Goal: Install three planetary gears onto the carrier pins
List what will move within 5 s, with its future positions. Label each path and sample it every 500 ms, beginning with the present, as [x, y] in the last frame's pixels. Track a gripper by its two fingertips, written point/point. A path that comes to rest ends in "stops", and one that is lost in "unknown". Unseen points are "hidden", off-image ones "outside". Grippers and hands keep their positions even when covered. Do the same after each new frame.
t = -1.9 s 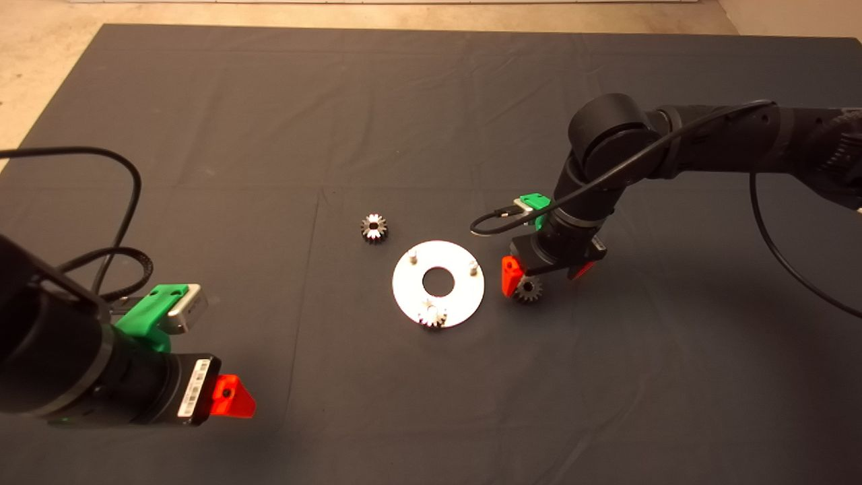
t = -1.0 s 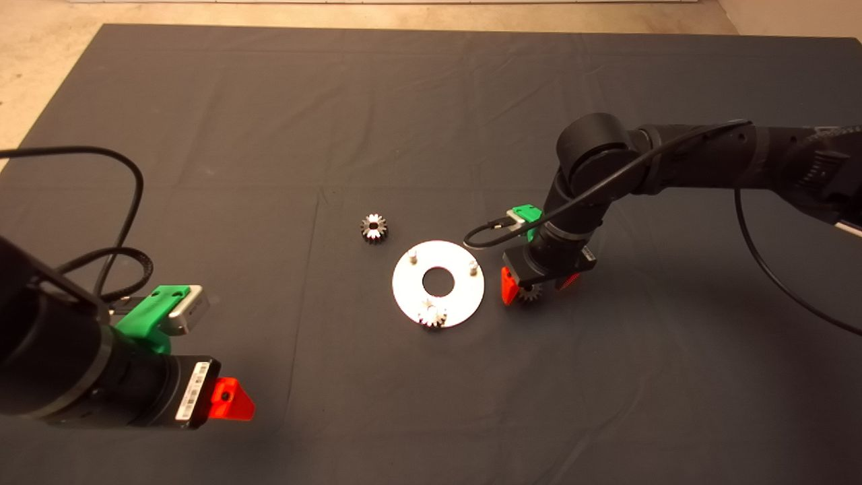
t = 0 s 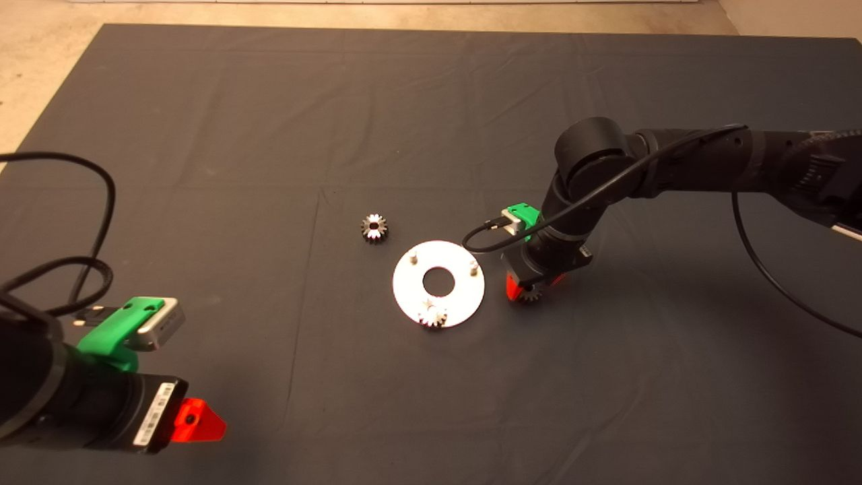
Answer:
small metal gear: [529, 288] [530, 288] [532, 288] [532, 288] [532, 288] [532, 288] [524, 289] [515, 273] [508, 258] [500, 252] [490, 249]
robot's left gripper: [120, 432]/[214, 433] [107, 435]/[201, 440] [107, 434]/[200, 442] [106, 435]/[199, 443] [106, 435]/[199, 443] [98, 444]/[191, 452] stops
robot's right gripper: [513, 295]/[545, 284] [515, 290]/[543, 280] [516, 296]/[542, 286] [516, 296]/[538, 287] [517, 296]/[537, 288] [517, 296]/[536, 288] [512, 297]/[531, 289] [499, 283]/[519, 275] [494, 265]/[514, 257] [487, 258]/[507, 250] [479, 253]/[499, 245]

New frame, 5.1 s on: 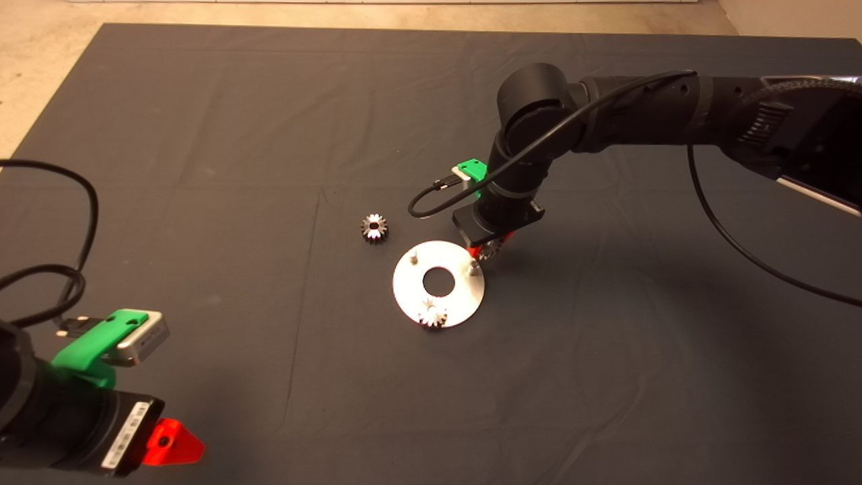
small metal gear: [488, 248] [483, 251] [478, 254] [477, 252] [474, 253] [474, 260] stops
robot's left gripper: [96, 446]/[189, 455] [95, 447]/[189, 455] [95, 447]/[189, 455] [95, 447]/[189, 455] [94, 450]/[187, 459] [94, 450]/[187, 459] [94, 450]/[187, 459] [93, 451]/[187, 460] [93, 451]/[187, 460] [93, 451]/[187, 460] [82, 456]/[177, 464]
robot's right gripper: [476, 253]/[496, 244] [469, 259]/[489, 250] [467, 260]/[488, 251] [466, 258]/[487, 249] [462, 259]/[482, 251] [461, 266]/[482, 258] stops

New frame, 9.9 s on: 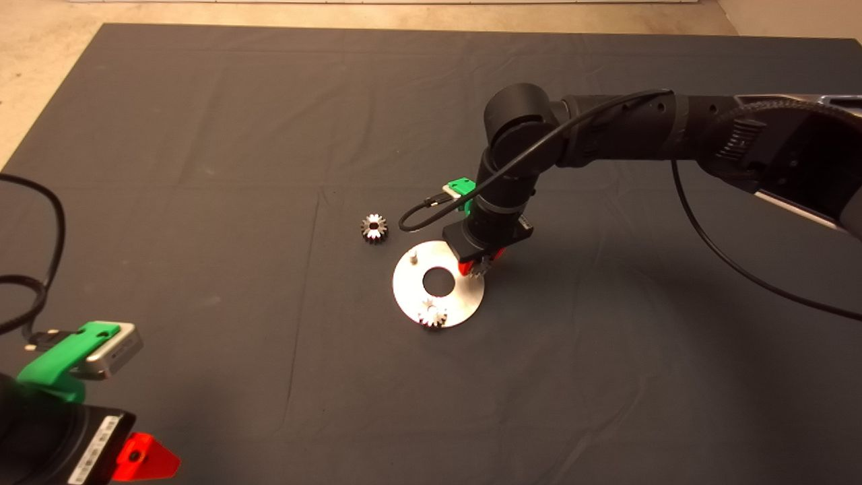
robot's left gripper: [66, 464]/[163, 470] [66, 464]/[163, 470] [66, 464]/[163, 470] [66, 464]/[163, 470] [66, 464]/[163, 470] [68, 464]/[165, 470] [114, 430]/[201, 446] [189, 347]/[264, 360] [263, 309]/[331, 322] [290, 279]/[356, 286] [306, 249]/[369, 249]
robot's right gripper: [467, 270]/[487, 262] [466, 271]/[488, 263] [467, 270]/[491, 261] [467, 264]/[497, 252] [477, 243]/[513, 229] [483, 242]/[524, 225] [530, 244]/[580, 226] [575, 274]/[636, 255] [607, 295]/[673, 279] [618, 312]/[686, 296] [619, 315]/[688, 300]

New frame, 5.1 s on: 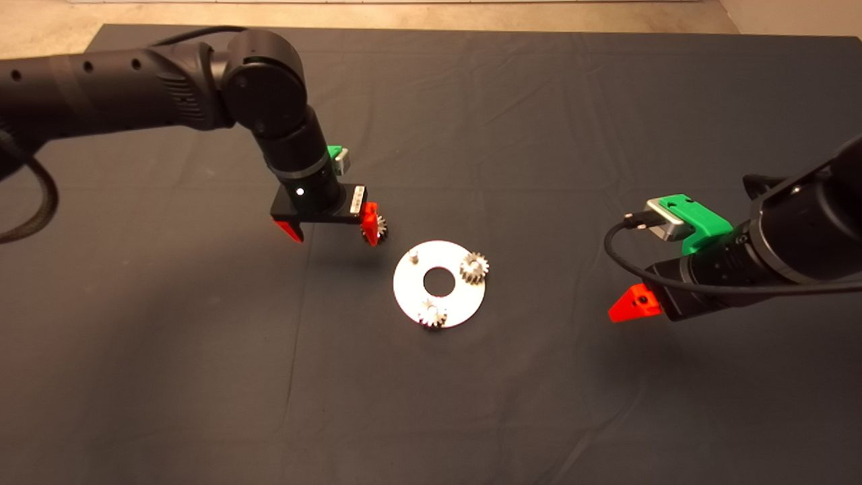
robot's left gripper: [309, 243]/[372, 242] [328, 231]/[388, 224] [344, 236]/[402, 228] [353, 233]/[409, 228] [352, 229]/[401, 225] [353, 236]/[398, 233] [359, 230]/[398, 228] [362, 231]/[396, 230] [363, 232]/[396, 231] [365, 240]/[395, 239] [363, 238]/[392, 237]

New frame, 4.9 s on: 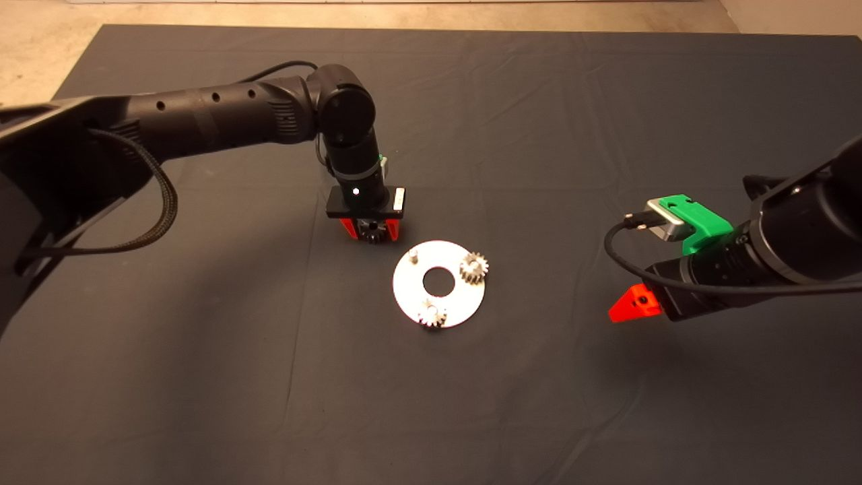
robot's left gripper: [363, 239]/[393, 238] [363, 237]/[390, 237] [364, 237]/[390, 237] [370, 235]/[391, 236] [372, 235]/[391, 236] [369, 232]/[386, 233] [362, 226]/[376, 226] [357, 213]/[372, 211] [371, 215]/[386, 212] [384, 232]/[400, 229] [391, 246]/[408, 243]
robot's right gripper: [619, 316]/[688, 301] [620, 317]/[688, 302] [620, 317]/[688, 302] [620, 317]/[689, 302] [620, 317]/[689, 302] [620, 317]/[689, 303] [639, 315]/[711, 306] [642, 317]/[714, 308] [641, 323]/[712, 314] stops

